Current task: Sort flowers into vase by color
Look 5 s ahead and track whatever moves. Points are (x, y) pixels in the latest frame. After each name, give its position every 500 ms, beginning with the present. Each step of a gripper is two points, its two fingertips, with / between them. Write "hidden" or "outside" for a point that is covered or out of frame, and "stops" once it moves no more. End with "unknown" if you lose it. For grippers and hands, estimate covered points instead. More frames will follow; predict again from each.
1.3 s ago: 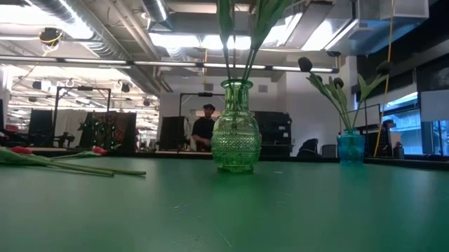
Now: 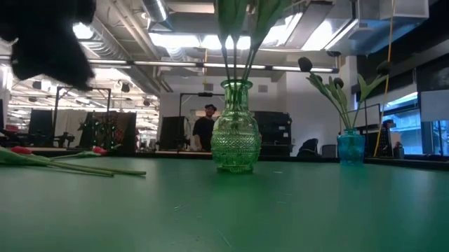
red tulip with long stem: (49, 162) (58, 162) (67, 162) (76, 162) (83, 163) (96, 123) (115, 23) hidden hidden hidden hidden
red tulip with long stem: (32, 161) (35, 161) (39, 162) (42, 162) (43, 163) (44, 163) hidden hidden hidden hidden hidden
robot's left gripper: (88, 86)/(91, 74) (58, 122)/(72, 119) (17, 160)/(37, 158) (75, 151)/(90, 146) (79, 158)/(94, 153) (102, 159)/(109, 158) (149, 48)/(149, 47) outside outside outside outside

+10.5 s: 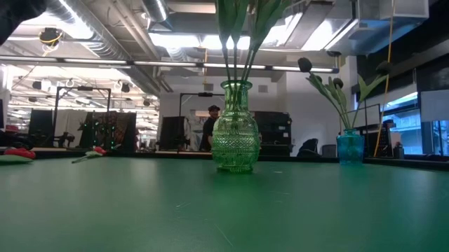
red tulip with green leaf: (15, 156) (15, 156) (15, 156) (15, 156) (15, 156) (15, 156) (15, 156) (15, 156) (34, 155) (79, 85) hidden
robot's left gripper: outside outside outside outside outside (7, 89)/(24, 86) (13, 131)/(32, 133) outside/(15, 168) (12, 166)/(14, 166) (79, 94)/(79, 93) outside

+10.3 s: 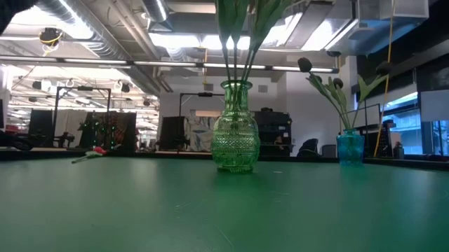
robot's left gripper: outside outside outside (122, 71)/(127, 66) (98, 133)/(107, 132) (82, 144)/(91, 144) (64, 149)/(79, 152) (85, 148)/(101, 148) (82, 159)/(97, 159) (93, 158)/(94, 158) (150, 101)/(150, 101)
robot's right gripper: outside outside outside outside outside outside outside (346, 18)/(351, 14) (336, 43)/(344, 39) (339, 47)/(347, 43) (331, 32)/(338, 31)

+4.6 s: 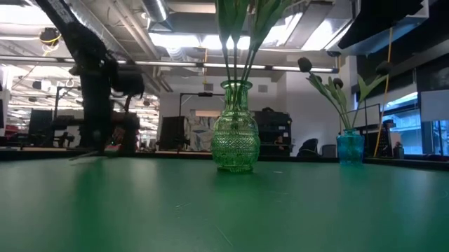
green glass vase: (236, 133) (236, 133) (236, 133) (236, 133) (236, 133) (236, 133) (234, 132) (234, 130) (186, 143) (174, 146) (173, 146)
bunch of leafy flower stems: (243, 42) (243, 42) (243, 42) (243, 42) (240, 42) (235, 41) (222, 40) (204, 40) (77, 130) (48, 156) (49, 158)
robot's left gripper: (100, 155)/(100, 155) (157, 79)/(157, 79) outside outside outside stops
robot's right gripper: (340, 48)/(347, 44) (326, 27)/(334, 28) (311, 27)/(323, 32) (290, 46)/(307, 51) (271, 44)/(289, 52) (257, 39)/(276, 51) (241, 25)/(260, 43) outside outside/(256, 13) (170, 26)/(187, 45) (150, 70)/(162, 81)

